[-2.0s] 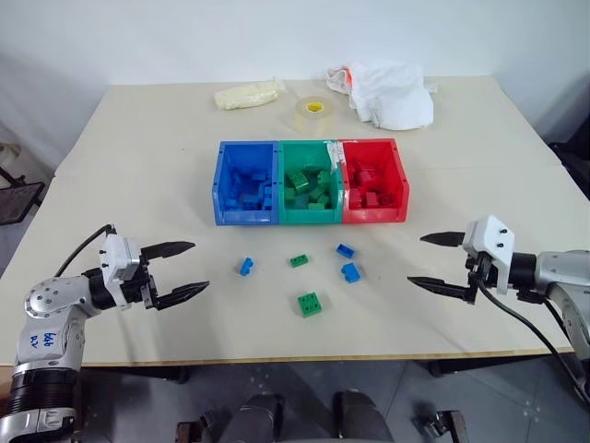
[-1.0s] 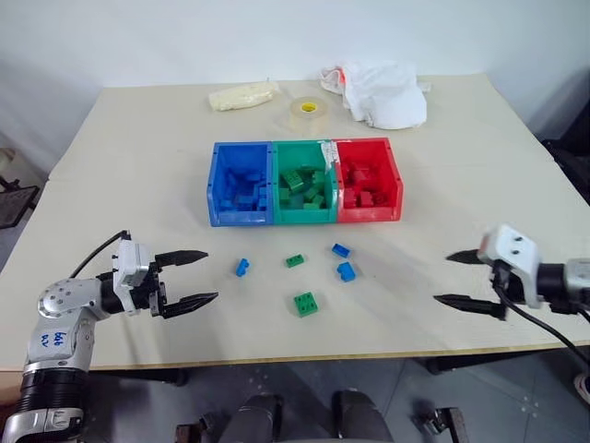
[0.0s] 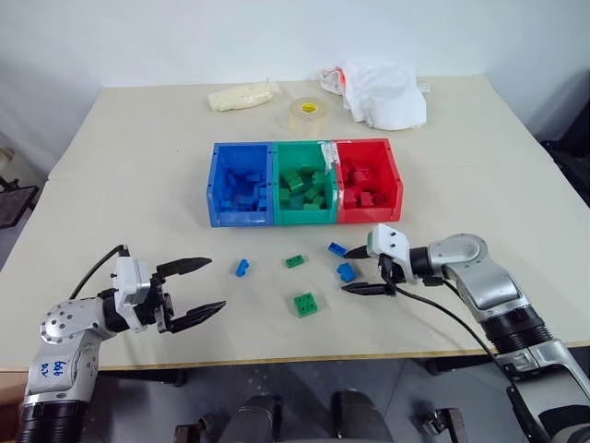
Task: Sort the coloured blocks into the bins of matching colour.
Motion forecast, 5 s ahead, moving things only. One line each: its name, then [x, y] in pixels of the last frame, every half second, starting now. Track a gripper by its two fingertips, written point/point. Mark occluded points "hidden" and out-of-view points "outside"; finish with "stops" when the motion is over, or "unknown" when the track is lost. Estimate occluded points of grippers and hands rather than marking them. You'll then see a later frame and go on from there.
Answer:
blue square block: [347, 271] [317, 221] [269, 168] [251, 185] [238, 198] [242, 198] [244, 197] [244, 198] [241, 199] stops
dark blue narrow block: [337, 249] [334, 249] [328, 248] [328, 249] [329, 249] [333, 248] [334, 248] [335, 242] [322, 228] [285, 215] [247, 201]
left gripper: [212, 260]/[226, 302] [211, 250]/[226, 290] [213, 242]/[229, 281] [217, 238]/[233, 278] [219, 236]/[237, 276] [223, 235]/[237, 275] [223, 238]/[236, 279] [215, 242]/[228, 284] [217, 240]/[230, 282] [219, 240]/[233, 282] [222, 239]/[235, 282]
right gripper: [343, 256]/[340, 288] [316, 210]/[311, 236] [273, 160]/[261, 181] [284, 163]/[272, 195] [324, 193]/[312, 234] [392, 233]/[379, 270] [346, 233]/[332, 264] [330, 231]/[322, 247] [323, 222]/[319, 237] [308, 208]/[302, 234] [294, 194]/[286, 231]

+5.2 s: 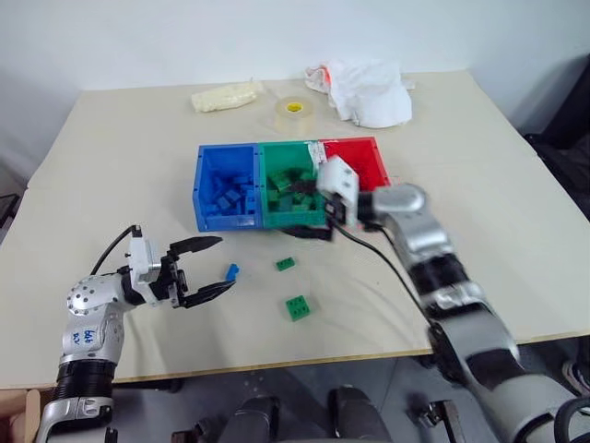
large green square block: [297, 308] [298, 307] [300, 306] [300, 303] [297, 259] [294, 197] [288, 197] [286, 202] stops
small green block: [285, 264] [286, 264] [288, 263] [289, 263] [288, 263] [285, 263] [283, 264] [287, 263] [287, 263] [287, 258] [289, 233]
left gripper: [223, 239]/[236, 281] [222, 245]/[234, 288] [221, 252]/[232, 295] [220, 258]/[233, 302] [220, 258]/[234, 302] [222, 250]/[236, 294] [219, 249]/[233, 293] [206, 260]/[221, 303] [208, 261]/[224, 304] [209, 261]/[227, 305] [210, 257]/[228, 300]
right gripper: [288, 188]/[279, 230] [312, 229]/[309, 270] [312, 257]/[314, 299] [305, 280]/[309, 314] [298, 248]/[297, 270] [303, 171]/[294, 201] [324, 173]/[315, 214] [372, 237]/[375, 279] [318, 241]/[320, 281] [279, 238]/[280, 274] [285, 201]/[281, 238]

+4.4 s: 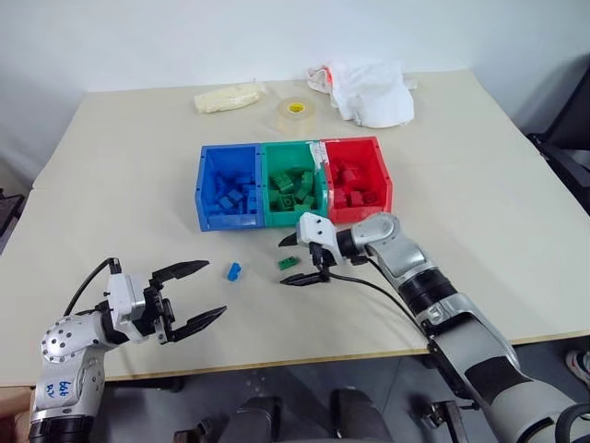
small green block: [287, 263] [288, 238] [290, 213] [291, 193] [299, 192] [306, 192] [309, 192] [308, 192] stops
light blue narrow block: [233, 271] [231, 272] [229, 273] [227, 274] [233, 272] [238, 269] [240, 269] [240, 265] [240, 225] [238, 179] [237, 186]
left gripper: [209, 262]/[227, 306] [210, 258]/[228, 301] [211, 253]/[229, 295] [212, 248]/[230, 290] [187, 262]/[211, 299] [163, 276]/[192, 309] [193, 265]/[218, 296] [236, 251]/[250, 272] [242, 216]/[252, 228] [233, 164]/[253, 184] [214, 183]/[241, 218]
right gripper: [277, 246]/[280, 281] [284, 209]/[281, 245] [291, 172]/[281, 209] [298, 141]/[282, 179] [322, 174]/[312, 214] [345, 207]/[343, 248] [355, 220]/[353, 262] [360, 220]/[355, 263] [368, 217]/[359, 259] [372, 213]/[361, 255] [378, 213]/[368, 257]

